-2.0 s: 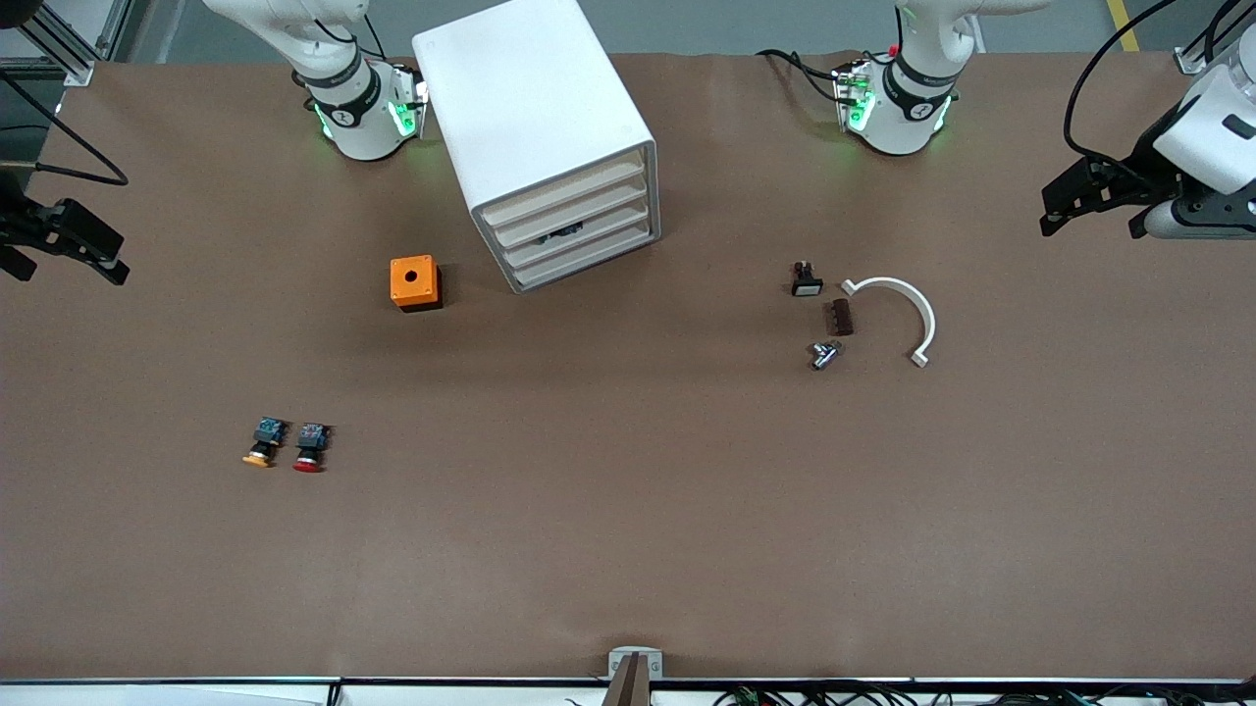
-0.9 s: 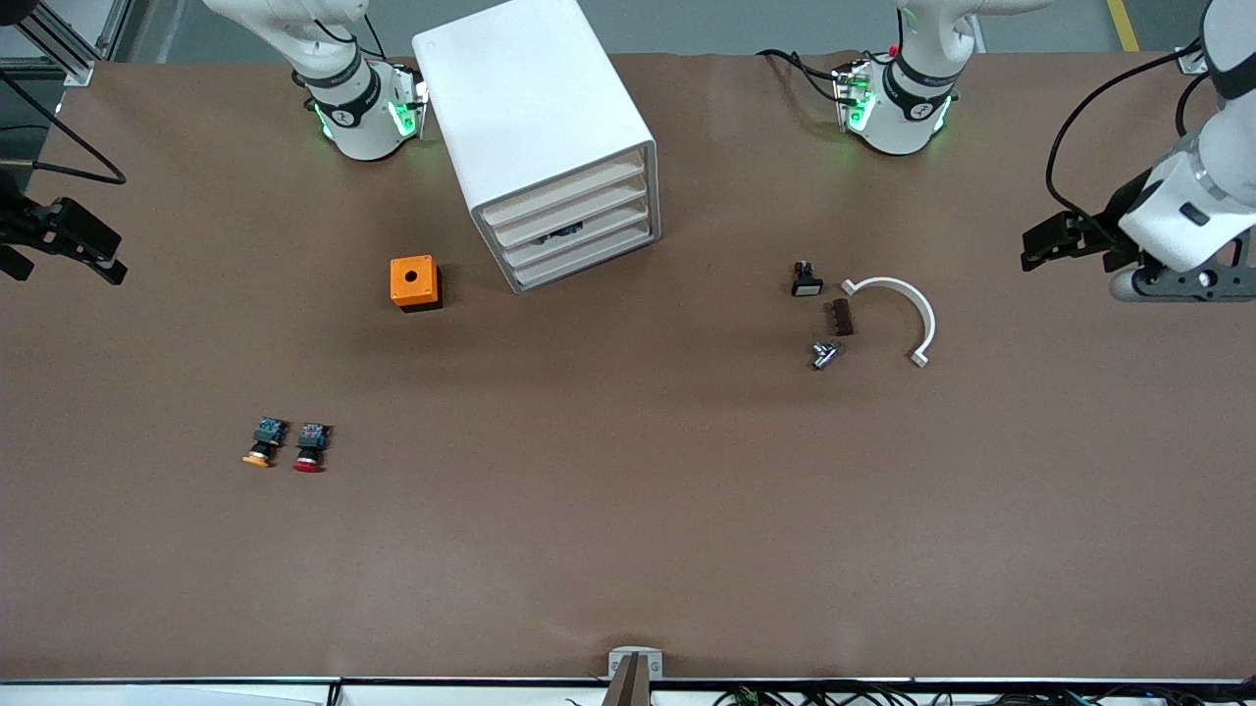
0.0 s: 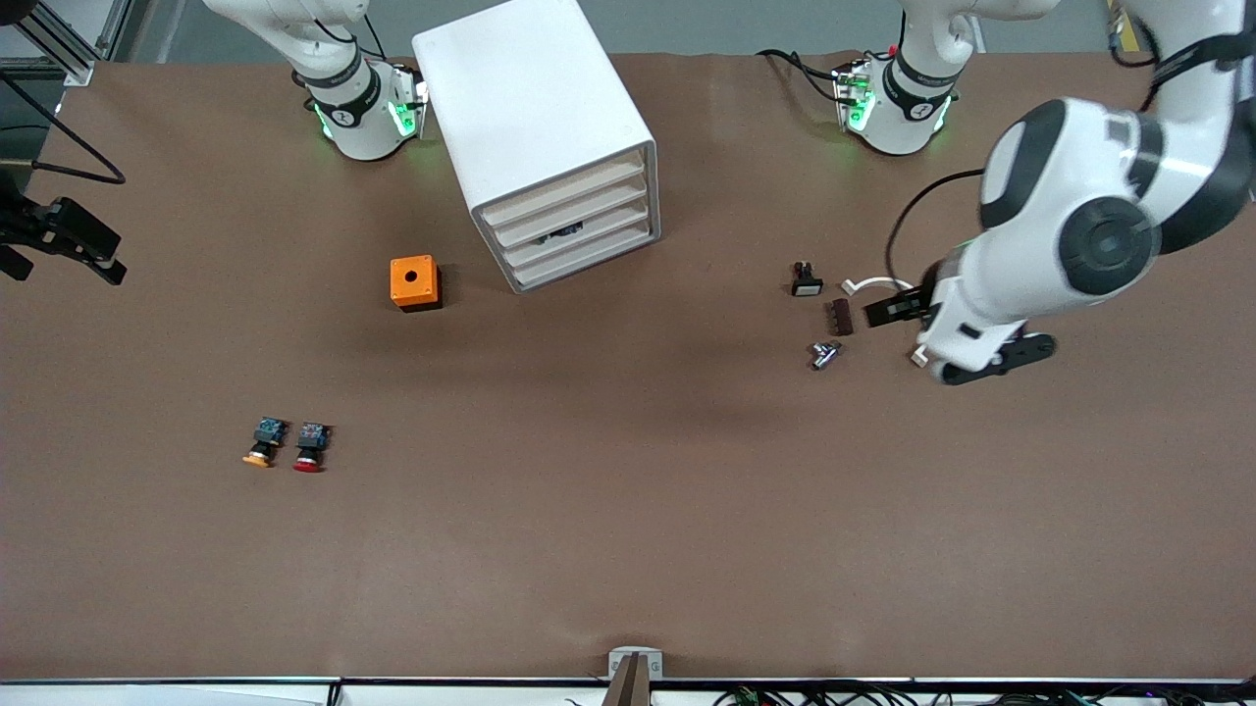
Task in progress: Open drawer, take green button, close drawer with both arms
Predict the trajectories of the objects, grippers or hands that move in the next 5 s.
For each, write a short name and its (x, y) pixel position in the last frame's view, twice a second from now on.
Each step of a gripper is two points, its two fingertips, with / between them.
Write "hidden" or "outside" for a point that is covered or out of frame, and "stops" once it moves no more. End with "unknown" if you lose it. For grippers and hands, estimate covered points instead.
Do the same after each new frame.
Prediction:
green push button: (561, 231) (561, 231) (561, 231) (561, 231) (561, 231) (561, 231) (561, 231) (562, 233) (568, 247) (583, 280) (591, 296)
white drawer: (559, 188) (559, 188) (559, 188) (559, 188) (559, 188) (559, 188) (559, 188) (560, 190) (566, 204) (580, 237) (587, 253)
robot's left gripper: (879, 314)/(943, 295) (744, 336)/(789, 296) (684, 333)/(711, 286) (637, 304)/(650, 257) (625, 269)/(629, 237) (622, 237)/(623, 212) (618, 220)/(618, 209) (616, 215)/(616, 210) (624, 232)/(624, 226) (641, 276)/(641, 268) (647, 292)/(647, 277)
robot's right gripper: (31, 274)/(118, 278) (31, 274)/(118, 278) (31, 274)/(118, 278) (31, 274)/(118, 278) (35, 270)/(116, 282) (108, 278)/(176, 303) (188, 309)/(252, 334) (232, 324)/(292, 348) (279, 324)/(330, 355) (366, 303)/(412, 342) (470, 279)/(510, 322)

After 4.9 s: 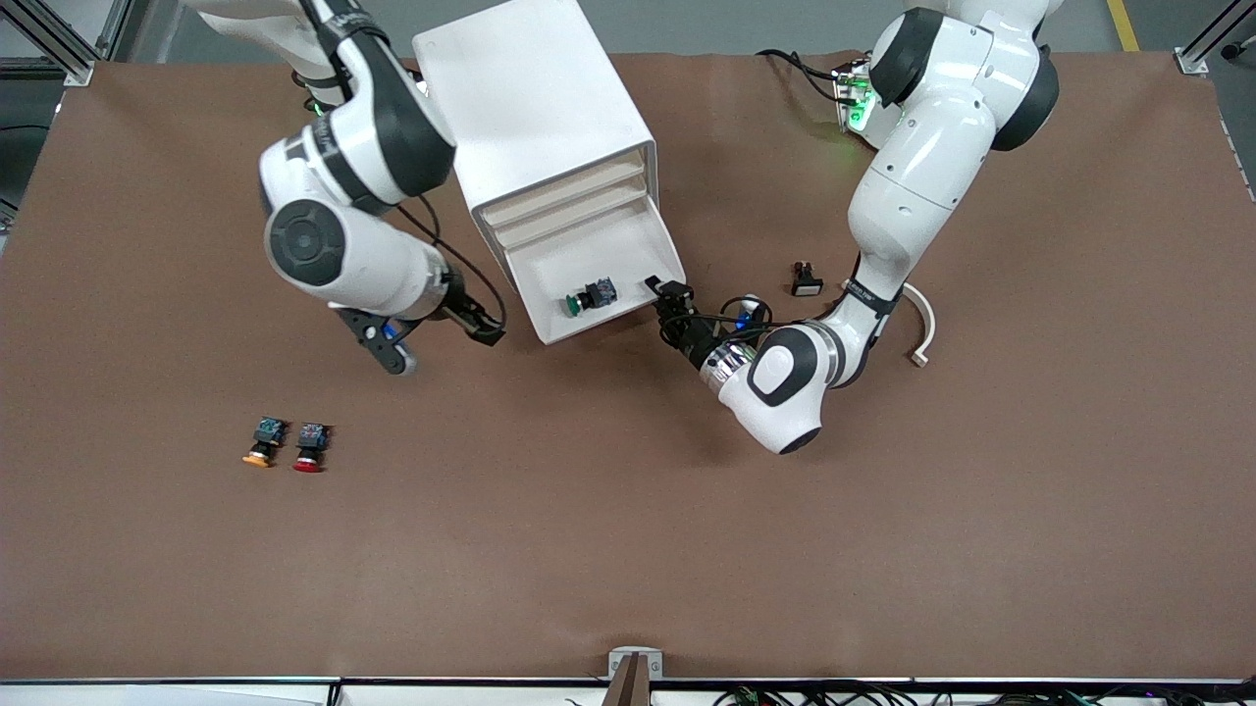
green push button: (591, 296) (591, 296) (591, 296) (590, 297) (587, 298) (582, 309) (521, 358) (416, 418) (375, 445) (364, 452) (355, 457)
robot's left gripper: (647, 289)/(647, 279) (649, 311)/(655, 274) (667, 320)/(690, 279) (674, 343)/(708, 302) (679, 380)/(717, 342) (671, 401)/(711, 365) (668, 406)/(709, 371) (671, 411)/(712, 376) (667, 410)/(710, 378) (651, 399)/(698, 371) (629, 378)/(676, 351)
robot's right gripper: (455, 282)/(495, 325) (534, 273)/(567, 316) (567, 271)/(598, 312) (580, 271)/(609, 308) (589, 282)/(603, 301) (591, 290)/(605, 307) (531, 335)/(550, 349) (410, 403)/(432, 413) (369, 434)/(392, 437) (357, 445)/(379, 446) (345, 444)/(367, 446)

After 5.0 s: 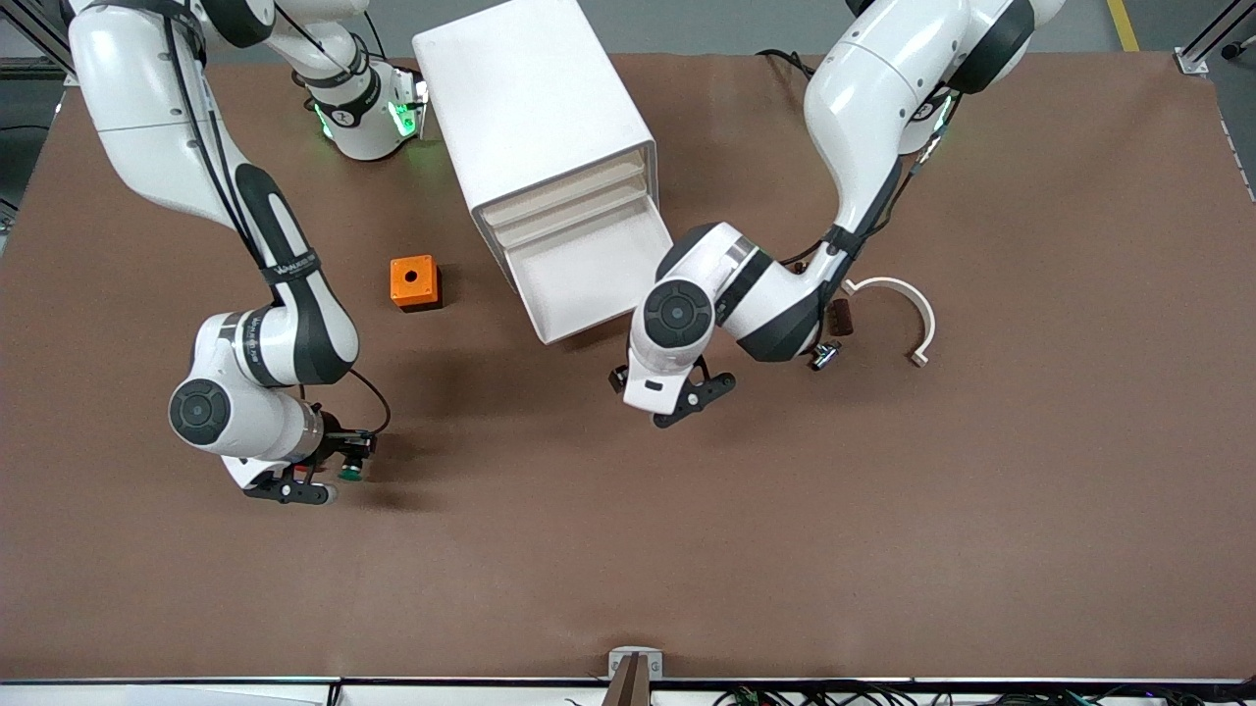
white drawer: (587, 253) (587, 253) (587, 253) (582, 242) (577, 231) (572, 218) (566, 205) (561, 191) stops
robot's left gripper: (630, 379)/(677, 352) (611, 354)/(658, 330) (597, 356)/(646, 336) (593, 349)/(642, 332) (576, 321)/(623, 304) (562, 292)/(607, 271) (556, 275)/(599, 250) (552, 270)/(593, 244) (573, 295)/(614, 267) (655, 330)/(707, 307) (786, 320)/(853, 311)
robot's right gripper: (345, 444)/(367, 446) (341, 441)/(368, 444) (321, 452)/(371, 457) (278, 459)/(332, 466) (222, 424)/(281, 430) (168, 364)/(234, 371) (123, 335)/(193, 342) (82, 310)/(157, 318) (46, 297)/(127, 307) stops

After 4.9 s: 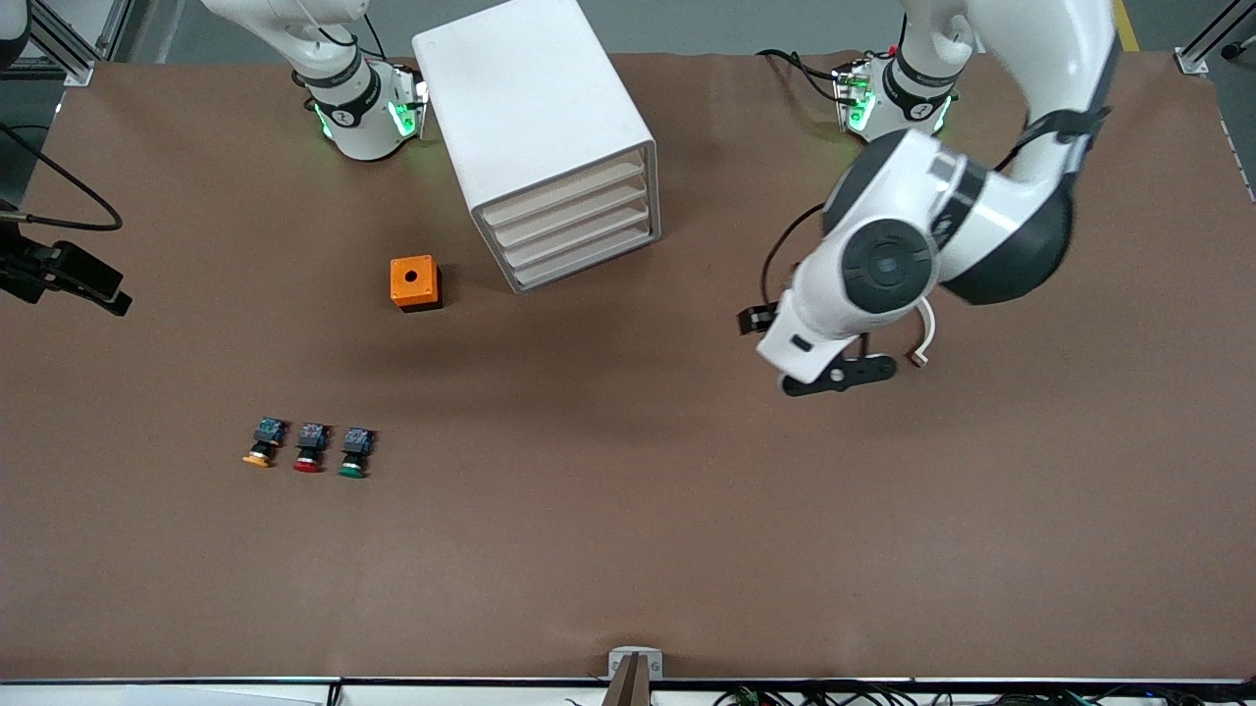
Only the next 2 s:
robot's left gripper: (762, 324)/(827, 312) (918, 298)/(991, 295) (964, 274)/(1039, 273) (990, 252)/(1065, 252) (1025, 242)/(1104, 239)

